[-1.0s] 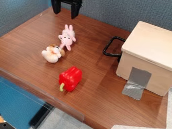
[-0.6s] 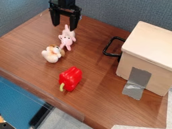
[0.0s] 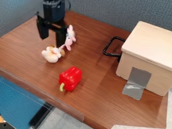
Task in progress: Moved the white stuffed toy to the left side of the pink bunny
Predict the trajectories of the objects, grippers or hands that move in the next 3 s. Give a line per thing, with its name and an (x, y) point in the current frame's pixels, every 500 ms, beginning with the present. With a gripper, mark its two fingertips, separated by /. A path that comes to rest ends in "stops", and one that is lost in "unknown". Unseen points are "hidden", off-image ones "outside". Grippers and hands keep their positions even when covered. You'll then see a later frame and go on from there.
white and brown plush dog: (53, 54) (52, 54) (51, 54) (39, 45) (24, 48) (22, 47) (20, 47)
black robot gripper: (45, 39)/(60, 47) (39, 49)/(53, 57) (43, 54)/(52, 59) (31, 44)/(39, 49) (16, 47)/(24, 52) (11, 41)/(24, 47) (9, 38)/(24, 44)

